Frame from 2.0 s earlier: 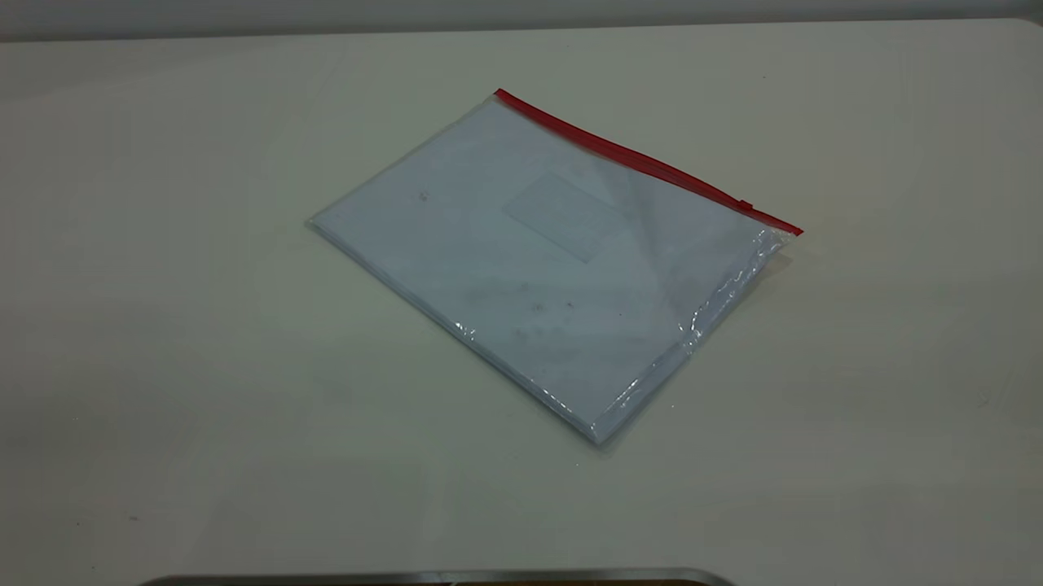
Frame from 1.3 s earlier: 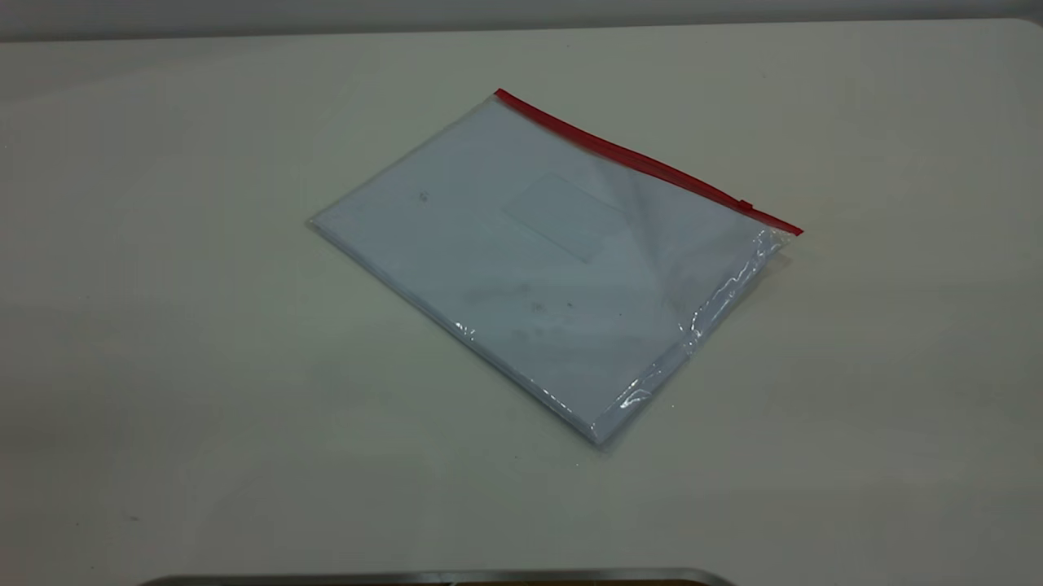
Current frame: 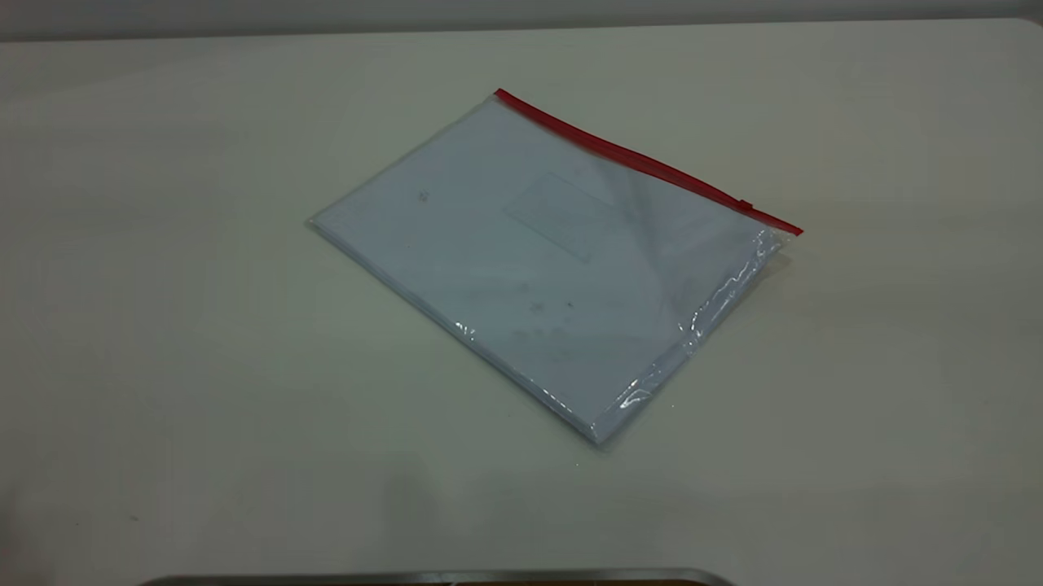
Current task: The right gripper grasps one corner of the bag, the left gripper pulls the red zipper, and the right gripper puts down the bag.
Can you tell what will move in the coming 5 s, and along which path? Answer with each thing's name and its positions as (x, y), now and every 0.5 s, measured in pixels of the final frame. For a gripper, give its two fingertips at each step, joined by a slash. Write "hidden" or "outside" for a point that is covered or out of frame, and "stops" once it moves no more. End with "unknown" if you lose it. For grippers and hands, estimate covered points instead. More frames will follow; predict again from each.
clear plastic bag with red zipper: (554, 256) (554, 256) (554, 256) (554, 256) (554, 256) (535, 251) (517, 247) (489, 243) (432, 236) stops
robot's left gripper: outside outside outside outside/(219, 2) outside outside outside (309, 6)/(335, 42) (462, 41)/(472, 88) (522, 65)/(534, 109) (553, 47)/(564, 83)
robot's right gripper: outside outside (847, 125)/(906, 142) (744, 236)/(787, 245) (762, 250)/(802, 258) (742, 239)/(777, 251) (720, 224)/(725, 227) (633, 185)/(634, 185) (582, 149)/(583, 148) stops

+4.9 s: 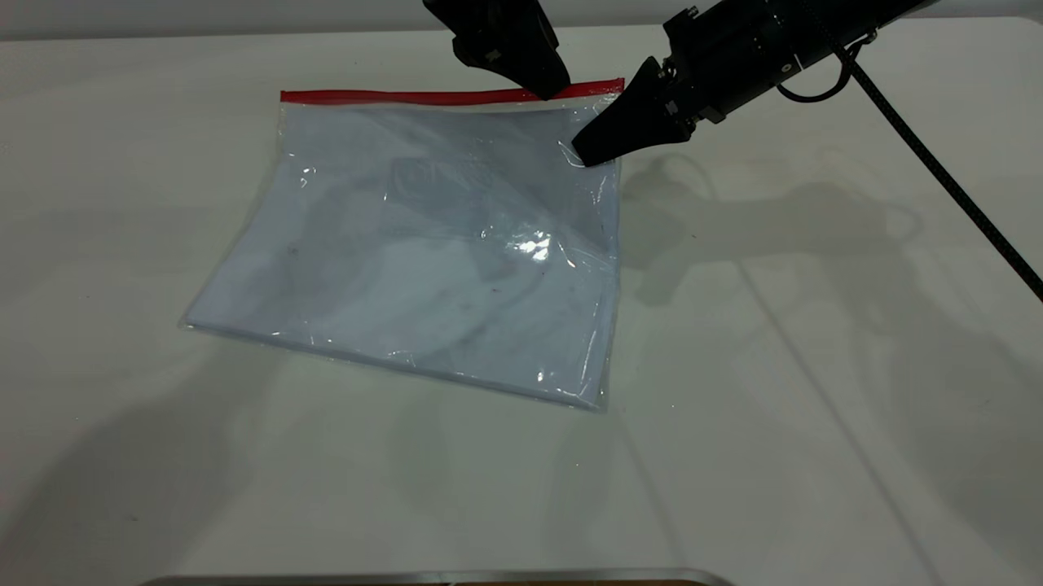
clear plastic bag with red zipper: (432, 236) (433, 236) (433, 236) (447, 238) (487, 239) (562, 229) (611, 237) (618, 256) stops
robot's left gripper: (553, 47)/(564, 84) (552, 80)/(562, 113) (571, 78)/(575, 92) (569, 84)/(571, 89) (498, 96)/(499, 100) (405, 106)/(407, 111) (385, 96)/(392, 111) outside outside outside outside
robot's right gripper: (583, 149)/(584, 148) (583, 149)/(584, 148) (583, 149)/(584, 148) (585, 148)/(586, 147) (660, 121)/(661, 121) (767, 110)/(769, 110) (780, 106)/(794, 107) outside outside outside outside

